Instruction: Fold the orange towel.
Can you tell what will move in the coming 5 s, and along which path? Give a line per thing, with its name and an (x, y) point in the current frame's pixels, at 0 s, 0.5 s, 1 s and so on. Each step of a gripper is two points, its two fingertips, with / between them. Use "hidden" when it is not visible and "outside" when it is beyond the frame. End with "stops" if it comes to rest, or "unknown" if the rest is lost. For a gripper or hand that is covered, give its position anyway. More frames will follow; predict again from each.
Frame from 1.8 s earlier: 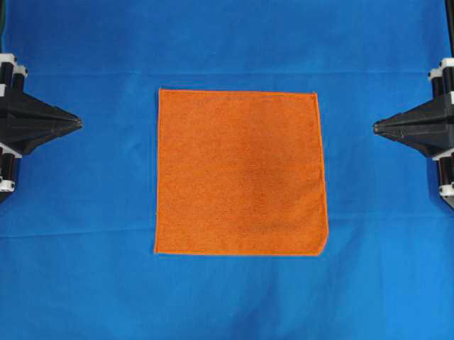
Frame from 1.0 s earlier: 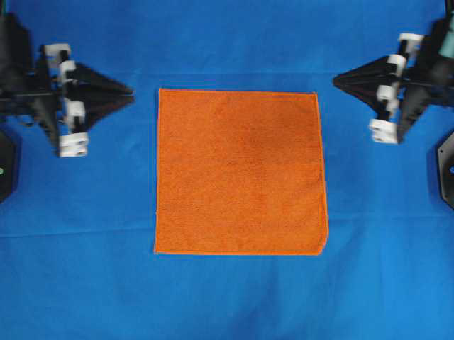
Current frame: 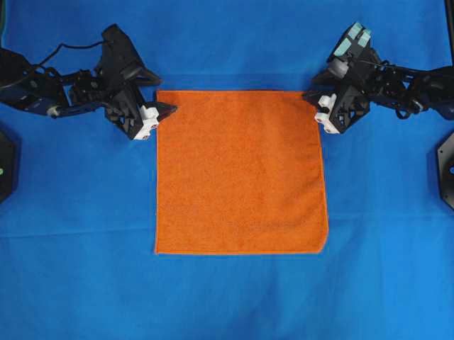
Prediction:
orange towel: (240, 173) (240, 172) (240, 170) (240, 174) (240, 193) (240, 206) stops
robot's left gripper: (163, 80)/(178, 110) (170, 98)/(171, 101) (175, 88)/(176, 91) (172, 95)/(173, 97) (166, 168)/(166, 171) (159, 225)/(158, 228) (165, 231)/(165, 234) (169, 206)/(166, 243) (172, 155)/(174, 191) (166, 155)/(170, 188) (163, 171)/(164, 179)
robot's right gripper: (303, 105)/(320, 77) (306, 100)/(312, 90) (308, 93)/(314, 83) (309, 98)/(314, 88) (310, 174)/(312, 161) (316, 224)/(316, 211) (315, 234)/(315, 221) (312, 246)/(312, 204) (312, 188)/(320, 150) (312, 190)/(322, 155) (313, 186)/(320, 161)

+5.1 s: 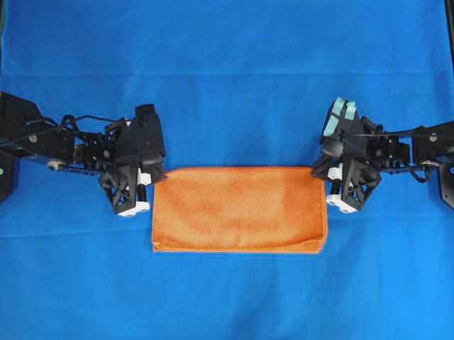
orange towel: (240, 209) (241, 194) (242, 179) (250, 153) (260, 119) (263, 113) (273, 129) (284, 144) (269, 152) (264, 152) (258, 152)
robot's left gripper: (164, 175)/(164, 179) (161, 177)/(161, 180) (156, 164)/(156, 168) (167, 162)/(167, 166) (225, 180)/(225, 184) (256, 190)/(256, 194) (313, 204)/(313, 209) (298, 221)/(298, 225) (241, 225)/(241, 228) (239, 223)/(239, 231) (239, 209)/(236, 246)
robot's right gripper: (314, 183)/(318, 167) (316, 180)/(319, 168) (325, 165)/(327, 151) (322, 128)/(326, 114) (292, 51)/(299, 38) (257, 23)/(263, 10) (294, 36)/(300, 23) (288, 56)/(293, 43) (248, 67)/(252, 54) (243, 71)/(247, 58) (237, 89)/(247, 48)

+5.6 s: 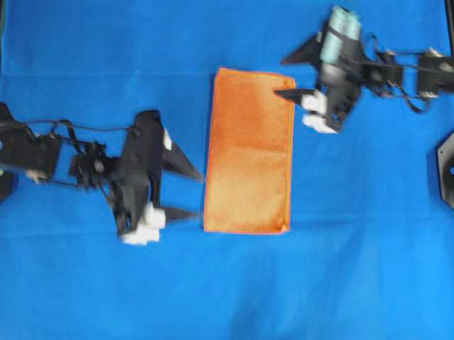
orange towel: (250, 151) (250, 151) (250, 151) (250, 151) (250, 151) (250, 151) (250, 150) (250, 138) (249, 132) (248, 152) (248, 166)
robot's left gripper: (203, 177)/(200, 217) (160, 119)/(162, 157) (157, 117)/(159, 155) (198, 79)/(204, 120) (225, 53)/(237, 88) (225, 66)/(234, 87) (228, 75)/(230, 78) (227, 53)/(228, 56) (226, 54)/(227, 57) (222, 109)/(222, 113) (217, 173)/(217, 177)
robot's right gripper: (273, 102)/(284, 57) (329, 151)/(332, 104) (329, 153)/(332, 106) (311, 103)/(325, 63) (286, 92)/(303, 59) (283, 92)/(295, 67) (284, 89)/(289, 78) (285, 69)/(291, 58) (285, 61)/(291, 50) (288, 112)/(292, 99) (287, 173)/(289, 160)

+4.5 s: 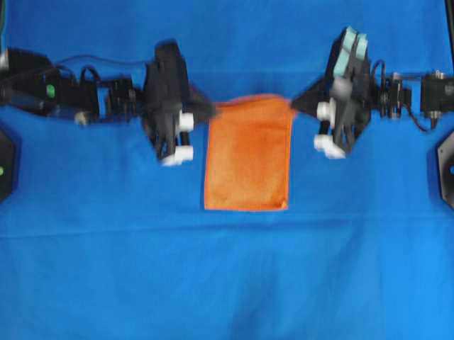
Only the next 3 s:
orange towel: (248, 154) (248, 167) stops
robot's left gripper: (221, 114)/(221, 118) (216, 175)/(216, 179) (218, 192)/(218, 196) (218, 176)/(215, 212) (188, 160)/(185, 197) (117, 140)/(112, 179) (80, 137)/(74, 176)
robot's right gripper: (288, 116)/(292, 103) (287, 176)/(288, 163) (285, 189)/(287, 176) (279, 204)/(284, 165) (301, 187)/(303, 143) (365, 176)/(363, 128) (379, 181)/(376, 136)

